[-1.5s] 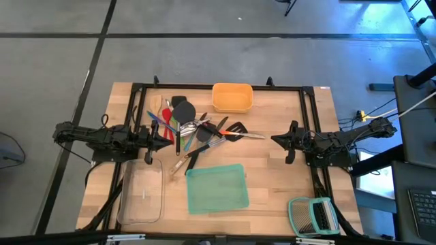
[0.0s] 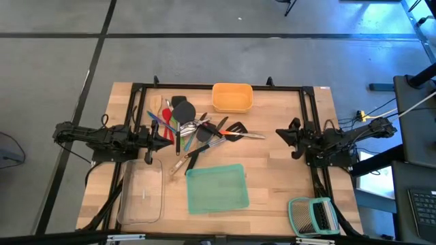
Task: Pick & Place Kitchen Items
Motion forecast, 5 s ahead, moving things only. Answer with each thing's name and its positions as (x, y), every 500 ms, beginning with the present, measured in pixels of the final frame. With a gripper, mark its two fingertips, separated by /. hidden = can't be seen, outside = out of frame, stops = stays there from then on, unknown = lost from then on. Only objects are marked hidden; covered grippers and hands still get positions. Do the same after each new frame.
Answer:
robot's left gripper: (174, 143)/(174, 143) (174, 143)/(174, 143) (174, 143)/(174, 143) (174, 143)/(174, 143) (174, 143)/(174, 143) (174, 143)/(174, 143) (160, 126)/(160, 126) (147, 118)/(147, 118) (181, 97)/(181, 97) (177, 94)/(177, 94) (181, 111)/(181, 111)
robot's right gripper: (276, 131)/(276, 130) (284, 118)/(284, 118) (263, 125)/(263, 125) (252, 123)/(252, 123) (243, 143)/(243, 143) (245, 132)/(245, 132) (246, 123)/(246, 123) (232, 118)/(232, 118) (222, 115)/(222, 114) (222, 109)/(222, 109) (221, 107)/(222, 107)

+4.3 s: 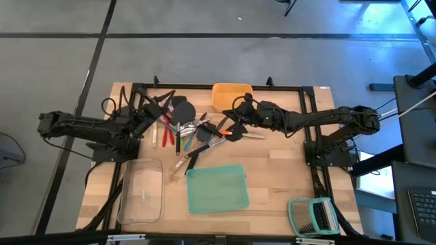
robot's left gripper: (175, 91)/(175, 91) (179, 104)/(179, 104) (181, 117)/(181, 117) (182, 118)/(182, 118) (183, 121)/(183, 121) (183, 121)/(183, 121) (184, 126)/(184, 126) (173, 166)/(173, 166) (175, 164)/(175, 164) (182, 154)/(182, 154) (175, 165)/(175, 165)
robot's right gripper: (223, 112)/(223, 112) (221, 107)/(222, 107) (221, 108)/(222, 108) (221, 111)/(222, 111) (221, 112)/(221, 111) (221, 112)/(221, 111) (219, 122)/(219, 122) (222, 144)/(222, 143) (224, 150)/(224, 149) (231, 160)/(230, 160) (226, 154)/(226, 154)

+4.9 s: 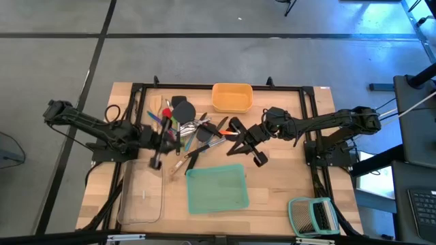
robot's left gripper: (184, 148)/(184, 148) (158, 182)/(158, 182) (174, 169)/(174, 169) (190, 144)/(190, 145) (179, 133)/(179, 133) (161, 128)/(161, 128) (156, 126)/(156, 126) (161, 125)/(161, 126) (176, 125)/(177, 129) (175, 123)/(176, 128) (173, 118)/(174, 123)
robot's right gripper: (227, 155)/(226, 155) (231, 164)/(230, 164) (222, 156)/(222, 156) (216, 137)/(216, 137) (199, 138)/(199, 138) (184, 138)/(185, 134) (177, 135)/(179, 124) (191, 150)/(191, 140) (231, 164)/(228, 154) (238, 166)/(236, 156) (229, 170)/(226, 159)

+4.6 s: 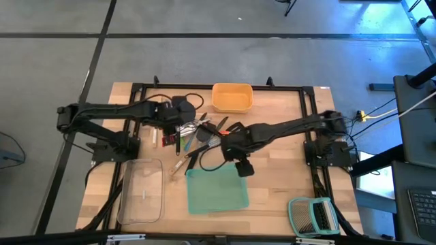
robot's right gripper: (236, 166)/(233, 156) (229, 171)/(225, 160) (230, 175)/(226, 164) (230, 175)/(226, 164) (230, 175)/(225, 164) (230, 175)/(225, 165) stops

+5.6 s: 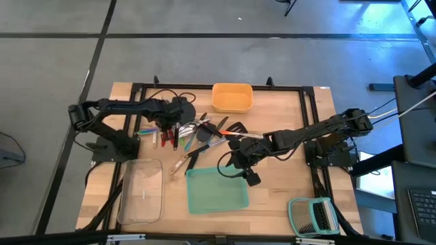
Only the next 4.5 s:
iridescent table knife: (159, 129) (157, 131) (154, 132) (156, 139) (155, 137) (153, 135) (154, 140) (154, 145) (156, 149) (157, 152)
robot's left gripper: (168, 125)/(168, 126) (164, 128)/(165, 129) (162, 129)/(163, 130) (166, 138)/(166, 139) (164, 136)/(164, 137) (154, 133)/(154, 134) (161, 139)/(161, 140) (159, 145)/(159, 146) (162, 150)/(162, 151) (165, 151)/(165, 152)

